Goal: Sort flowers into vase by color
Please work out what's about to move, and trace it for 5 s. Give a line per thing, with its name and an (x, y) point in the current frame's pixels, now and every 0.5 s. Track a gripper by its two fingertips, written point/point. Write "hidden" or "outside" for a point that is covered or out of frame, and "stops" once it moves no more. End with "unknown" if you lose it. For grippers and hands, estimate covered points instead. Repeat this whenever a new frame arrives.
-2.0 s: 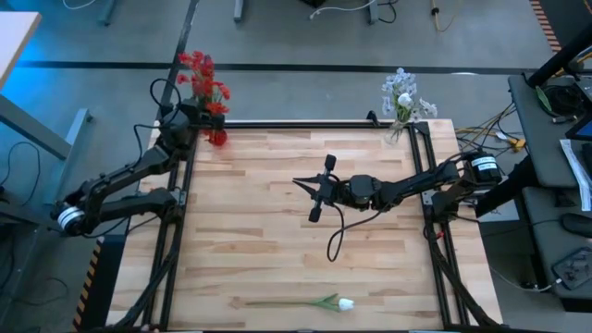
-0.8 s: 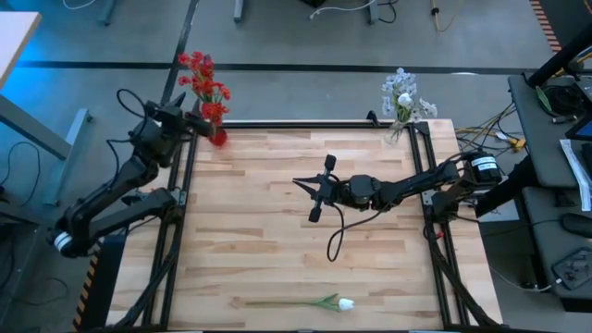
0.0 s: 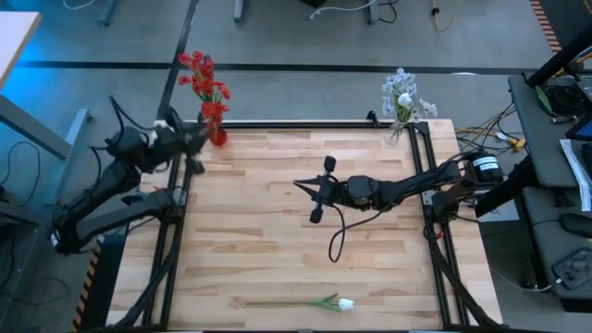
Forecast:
white tulip with green stem: (309, 303) (309, 303) (309, 303) (309, 303) (309, 303) (309, 303) (309, 303) (307, 296) (305, 261) (303, 223) (307, 207)
robot's left gripper: (211, 120)/(214, 125) (247, 184)/(247, 186) (266, 218)/(266, 218) (269, 262)/(269, 262) (272, 302)/(272, 302) (276, 309)/(276, 310) (275, 297)/(273, 305) (272, 293)/(272, 293) (269, 268)/(269, 268) (269, 240)/(269, 240) (282, 213)/(282, 213)
robot's right gripper: (294, 181)/(294, 181) (303, 198)/(303, 198) (307, 206)/(307, 206) (307, 208)/(307, 207) (308, 216)/(308, 216) (310, 225)/(310, 225) (310, 225)/(310, 224) (312, 225)/(312, 225) (314, 221)/(314, 221) (324, 209)/(324, 208) (313, 202)/(313, 201)

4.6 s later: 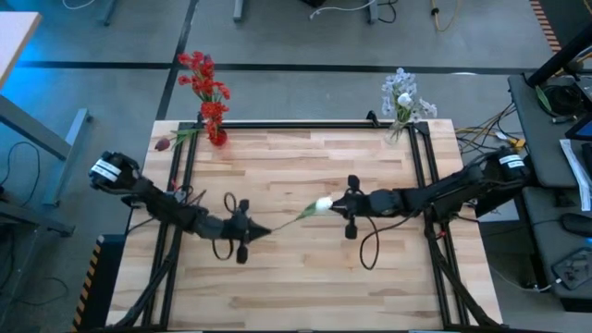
white tulip with green stem: (302, 216) (308, 204) (314, 193) (336, 173) (358, 152) (376, 141) (393, 132) (401, 123) (408, 116) (415, 112) (409, 114)
robot's left gripper: (271, 233)/(271, 233) (285, 210)/(285, 210) (292, 208)/(292, 208) (292, 207)/(292, 207) (284, 199)/(285, 206) (279, 197)/(279, 205) stops
robot's right gripper: (324, 207)/(324, 207) (311, 201)/(311, 198) (306, 204)/(307, 194) (307, 196)/(307, 196) (343, 162)/(343, 161) (393, 130)/(394, 130) (400, 127)/(400, 127) (404, 116)/(404, 115) (408, 113)/(408, 113) (413, 111)/(414, 111) (406, 114)/(415, 112)

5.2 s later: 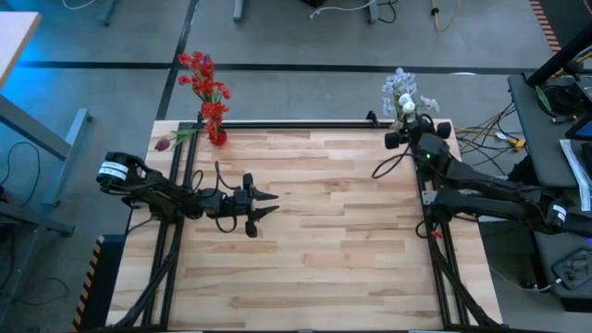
robot's left gripper: (279, 197)/(279, 206) (277, 195)/(278, 203) (272, 197)/(272, 205) (270, 198)/(270, 203) (270, 198)/(270, 204) (270, 199)/(270, 204) (267, 198)/(267, 204) (269, 194)/(269, 195) (262, 190)/(262, 190) (247, 186)/(247, 186) (239, 178)/(239, 178)
robot's right gripper: (405, 115)/(414, 113) (409, 118)/(418, 115) (412, 116)/(413, 116) (397, 114)/(397, 114) (397, 103)/(397, 103) (397, 106)/(398, 105) (403, 106)/(404, 106) (367, 142)/(368, 142) (356, 178)/(356, 177) (363, 185)/(363, 185) (370, 180)/(370, 180)

